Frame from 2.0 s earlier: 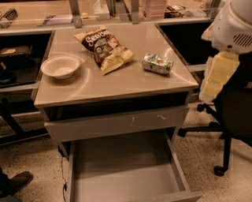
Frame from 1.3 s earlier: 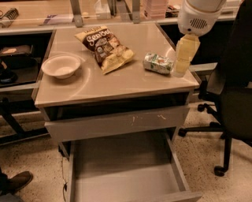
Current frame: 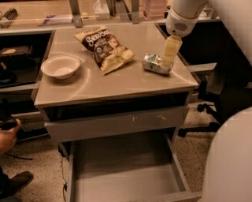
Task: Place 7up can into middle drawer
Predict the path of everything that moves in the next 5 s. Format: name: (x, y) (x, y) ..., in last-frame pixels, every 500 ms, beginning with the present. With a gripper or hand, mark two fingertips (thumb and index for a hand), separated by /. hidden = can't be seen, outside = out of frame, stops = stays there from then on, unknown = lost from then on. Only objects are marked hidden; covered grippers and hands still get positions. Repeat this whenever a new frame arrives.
green and silver 7up can: (157, 64) (157, 64) (157, 64) (157, 64) (158, 65) (159, 66) (159, 67) (161, 69) (166, 75) (170, 88) (169, 97)
robot gripper with yellow fingers: (165, 69)/(169, 33) (159, 70)/(164, 38) (155, 74)/(160, 44) (152, 79)/(157, 50) (151, 79)/(156, 56) (151, 77)/(155, 62) (151, 76)/(154, 64) (152, 79)/(156, 65) (157, 84)/(160, 70) (158, 98)/(162, 82) (157, 107)/(161, 90)
human hand: (18, 120)/(12, 126) (18, 127)/(12, 133) (20, 133)/(13, 137) (15, 140)/(8, 143) outside outside outside outside outside outside outside

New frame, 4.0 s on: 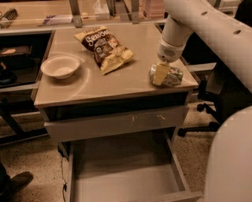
green and silver 7up can: (166, 75) (170, 88) (169, 97) (162, 110) (143, 137) (143, 139) (134, 150) (126, 160) (124, 164) (124, 169) (124, 175)
robot gripper with yellow fingers: (157, 84)/(160, 70) (158, 98)/(162, 82) (157, 107)/(161, 90) (150, 120)/(154, 103) (133, 147)/(137, 130) (132, 149)/(137, 133) (123, 160)/(129, 145) (116, 169)/(121, 155) (113, 171)/(119, 159) (113, 175)/(119, 164) (113, 178)/(118, 169)

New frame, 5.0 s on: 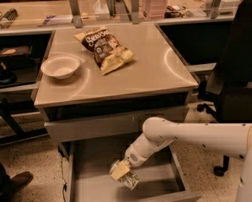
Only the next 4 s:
green and silver 7up can: (124, 175) (121, 178) (120, 179) (121, 178) (122, 176) (123, 176) (123, 176) (118, 178) (104, 183)
robot gripper with yellow fingers: (113, 178)/(118, 169) (111, 179)/(115, 172) (110, 178)/(114, 173) (112, 175)/(115, 173) (113, 172)/(116, 174) (113, 172)/(116, 174) (113, 172)/(116, 174) (112, 172)/(115, 175) (106, 172)/(111, 177)

